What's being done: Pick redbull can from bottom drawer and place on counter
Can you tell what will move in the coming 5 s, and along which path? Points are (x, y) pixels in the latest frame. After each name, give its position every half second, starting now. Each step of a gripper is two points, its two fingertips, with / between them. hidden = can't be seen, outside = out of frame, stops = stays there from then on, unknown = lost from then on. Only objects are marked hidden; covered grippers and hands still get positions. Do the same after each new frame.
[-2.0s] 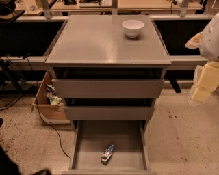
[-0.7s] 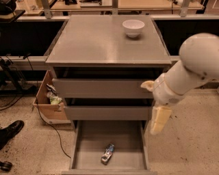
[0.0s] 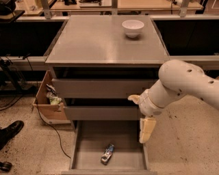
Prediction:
robot gripper: (128, 98)/(142, 142) (123, 100)/(141, 140) (121, 105)/(141, 138) (120, 112)/(141, 141) (118, 117)/(140, 144) (116, 120)/(137, 146) (113, 125)/(132, 149) (112, 130)/(130, 152) (111, 134)/(128, 155) (109, 138)/(126, 158) (106, 141)/(124, 161)

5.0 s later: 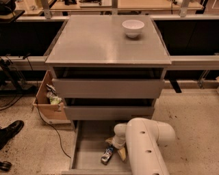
silver and blue redbull can: (107, 154) (107, 155) (107, 157) (107, 154) (109, 149) (111, 148) (111, 148) (108, 149) (104, 149) (105, 141) (108, 135)
robot gripper: (106, 141)/(124, 161) (105, 145)/(120, 161) (108, 150)/(116, 159) (108, 147)/(115, 155) (111, 143)/(117, 151) (113, 140)/(120, 150) (113, 140)/(121, 150) (110, 140)/(119, 150) (105, 139)/(115, 148) (107, 131)/(116, 141) (112, 126)/(120, 137)

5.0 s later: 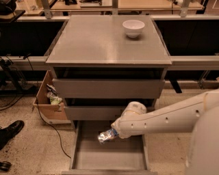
silver and blue redbull can: (108, 135) (119, 128) (129, 118) (129, 116) (126, 103) (123, 85) (121, 65) (113, 52) (104, 40) (100, 43) (98, 43)
robot gripper: (112, 126)/(120, 137) (122, 118)/(131, 131) (132, 109)/(142, 123) (132, 107)/(142, 121) (130, 93)/(140, 108) (128, 74)/(138, 89) (126, 52)/(135, 69) (118, 39)/(127, 56) (108, 29)/(116, 45) (105, 32)/(112, 48) (102, 30)/(113, 51)

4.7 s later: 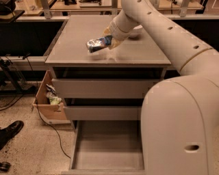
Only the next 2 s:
silver and blue redbull can: (99, 44) (98, 43) (97, 43) (95, 40) (96, 43)
robot gripper: (104, 32)/(111, 49) (100, 29)/(115, 53) (96, 25)/(119, 57) (102, 21)/(125, 56) (116, 12)/(141, 51)

